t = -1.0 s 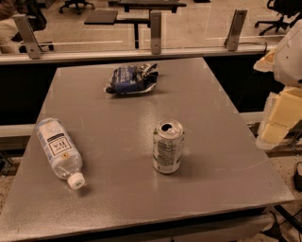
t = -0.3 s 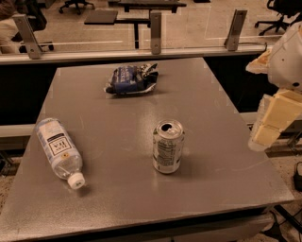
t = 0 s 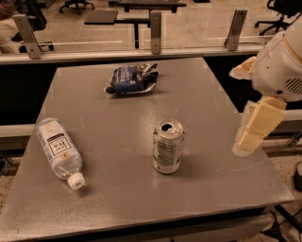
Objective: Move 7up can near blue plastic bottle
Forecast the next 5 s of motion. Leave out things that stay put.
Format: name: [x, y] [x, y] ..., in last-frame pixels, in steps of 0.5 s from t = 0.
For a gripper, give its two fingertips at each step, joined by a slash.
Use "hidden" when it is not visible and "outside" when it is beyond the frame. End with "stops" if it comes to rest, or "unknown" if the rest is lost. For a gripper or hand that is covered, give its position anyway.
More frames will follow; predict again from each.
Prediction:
silver and green 7up can: [168, 147] [168, 147] [168, 147] [168, 147] [168, 147] [167, 145] [162, 137] [141, 127] [117, 125] [109, 130] [102, 136]
robot gripper with yellow fingers: [240, 152]/[231, 74] [218, 162]/[208, 83] [201, 170]/[192, 91] [188, 174]/[181, 96] [179, 175]/[172, 99] [168, 159]/[166, 116] [158, 146]/[158, 114] [137, 135]/[138, 103] [112, 132]/[114, 101] [104, 138]/[105, 107] [96, 144]/[97, 112]

